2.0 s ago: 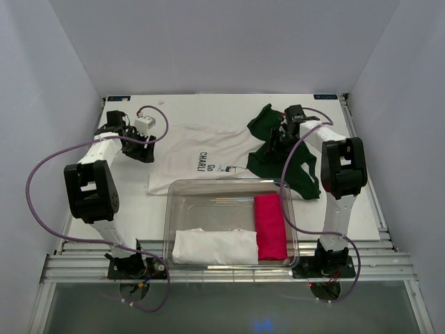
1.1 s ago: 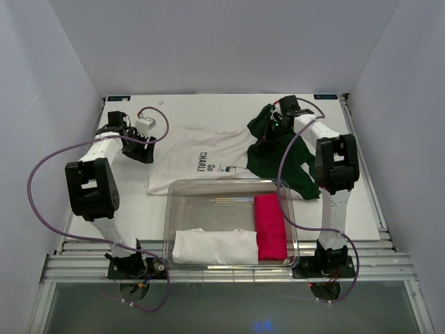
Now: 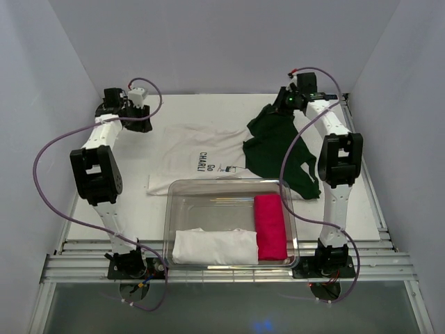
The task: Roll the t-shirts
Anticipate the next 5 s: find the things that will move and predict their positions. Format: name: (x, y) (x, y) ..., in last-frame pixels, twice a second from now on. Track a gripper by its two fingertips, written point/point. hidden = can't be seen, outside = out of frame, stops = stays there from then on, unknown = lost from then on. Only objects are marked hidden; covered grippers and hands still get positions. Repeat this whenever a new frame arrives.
white and green printed t-shirt: (235, 156) (235, 156) (235, 156) (235, 156) (235, 159) (235, 163) (235, 168) (235, 169) stops
robot's left gripper: (143, 127)/(152, 129) (160, 124)/(173, 126) (159, 123)/(171, 123) (165, 123)/(175, 123) (175, 127)/(175, 127) (168, 125)/(168, 125) (158, 137)/(158, 137) (158, 144)/(158, 144) (158, 150)/(158, 150) (152, 152)/(161, 156) (149, 145)/(158, 148)
robot's right gripper: (269, 112)/(270, 113) (295, 111)/(301, 118) (284, 113)/(286, 115) (284, 111)/(284, 111) (285, 98)/(285, 98) (289, 108)/(289, 108) (299, 146)/(299, 146) (300, 163)/(300, 163) (299, 174)/(299, 174) (298, 168)/(307, 172) (279, 143)/(288, 145)

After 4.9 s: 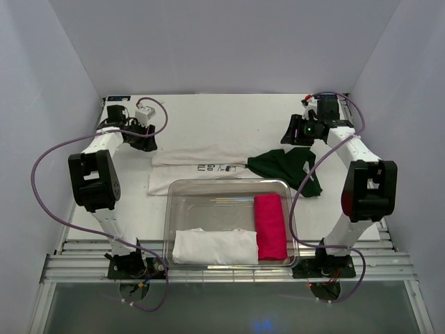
white and green printed t-shirt: (235, 171) (235, 171) (235, 171) (235, 171) (235, 171) (235, 171) (235, 171) (230, 158) (225, 145) stops
robot's left gripper: (149, 144)/(157, 148) (150, 146)/(158, 149) (150, 146)/(158, 149) (150, 146)/(159, 149) (150, 145)/(160, 149) (154, 145)/(164, 149) (155, 147)/(165, 151) (155, 147)/(165, 151) (157, 145)/(168, 149) (156, 151)/(166, 156) (155, 159)/(164, 163)
robot's right gripper: (282, 142)/(291, 143) (276, 149)/(279, 150) (273, 156)/(273, 156) (256, 172)/(256, 172) (256, 166)/(263, 167) (301, 162)/(308, 166) (308, 188)/(316, 193) (307, 149)/(307, 149) (294, 111)/(301, 117) (297, 116)/(303, 122) (296, 120)/(298, 123)

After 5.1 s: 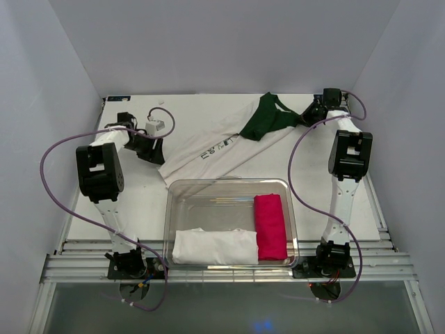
white and green printed t-shirt: (225, 145) (233, 143) (243, 142) (245, 141) (245, 141) (244, 141) (242, 141) (232, 142) (218, 144) (196, 153) (170, 169)
robot's left gripper: (158, 161)/(165, 164) (181, 161)/(181, 161) (184, 147)/(191, 152) (174, 149)/(181, 153) (176, 154)/(183, 159) (179, 155)/(186, 160) (179, 155)/(179, 155) (160, 152)/(160, 152) (148, 155)/(148, 155) (119, 176)/(119, 176) (105, 203)/(105, 203)
robot's right gripper: (296, 120)/(297, 122) (303, 110)/(303, 110) (321, 110)/(326, 116) (307, 131)/(312, 137) (299, 133)/(305, 137) (289, 129)/(295, 133) (290, 134)/(295, 137) (290, 129)/(296, 134) (291, 128)/(298, 133) (273, 127)/(279, 131) (266, 127)/(273, 131)

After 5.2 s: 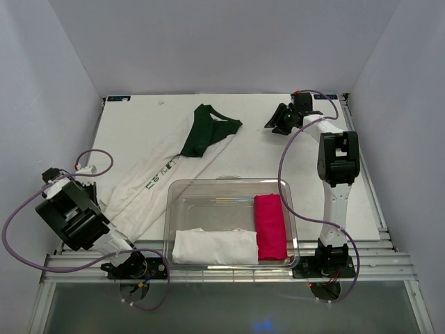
white and green printed t-shirt: (162, 174) (158, 177) (158, 177) (158, 177) (158, 176) (154, 174) (142, 169) (142, 168) (140, 164) stops
robot's left gripper: (99, 210)/(99, 210) (75, 194)/(91, 195) (148, 102)/(160, 108) (183, 114)/(193, 119) (187, 120)/(189, 121) (178, 116)/(178, 116) (134, 114)/(134, 114) (136, 112)/(136, 112) (128, 107)/(146, 106) (108, 126)/(116, 131) (112, 170)/(121, 172)
robot's right gripper: (265, 127)/(272, 131) (260, 128)/(267, 132) (263, 130)/(269, 133) (266, 138)/(273, 141) (267, 140)/(274, 143) (268, 142)/(275, 144) (269, 140)/(276, 142) (269, 139)/(276, 141) (269, 136)/(276, 139) (267, 136)/(274, 137) (237, 103)/(244, 100)

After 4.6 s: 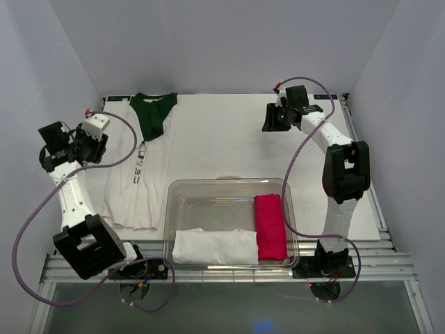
robot's left gripper: (97, 144)/(107, 149) (110, 169)/(119, 170) (82, 179)/(92, 178) (91, 206)/(101, 212) (106, 219)/(115, 232) (109, 220)/(117, 234) (113, 224)/(113, 224) stops
robot's right gripper: (263, 130)/(270, 129) (219, 114)/(226, 110) (142, 201)/(145, 192) (147, 213)/(151, 205) (150, 220)/(153, 211) (151, 226)/(154, 215) (156, 228)/(159, 216) (152, 228)/(155, 216) (154, 223)/(156, 210) (156, 236)/(155, 223) (154, 227)/(154, 227)

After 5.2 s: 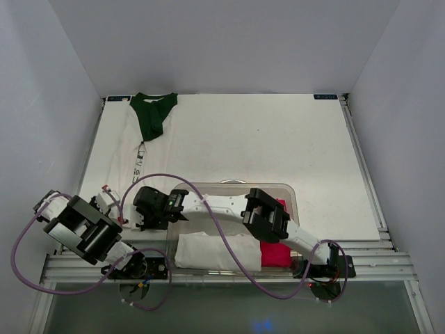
white and green printed t-shirt: (140, 164) (141, 161) (141, 159) (141, 157) stops
robot's left gripper: (110, 220)/(110, 220) (105, 213)/(105, 213) (112, 200)/(112, 200) (111, 193)/(111, 193) (98, 162)/(103, 177) (104, 187)/(111, 199) (100, 185)/(108, 197) (103, 193)/(105, 195) (105, 191)/(105, 191) (87, 177)/(94, 185) (106, 199)/(112, 214)
robot's right gripper: (154, 227)/(154, 227) (154, 212)/(154, 212) (155, 204)/(155, 204) (155, 195)/(155, 195) (156, 195)/(156, 195) (156, 195)/(156, 195) (157, 195)/(157, 195) (157, 195)/(157, 195) (157, 192)/(157, 192) stops

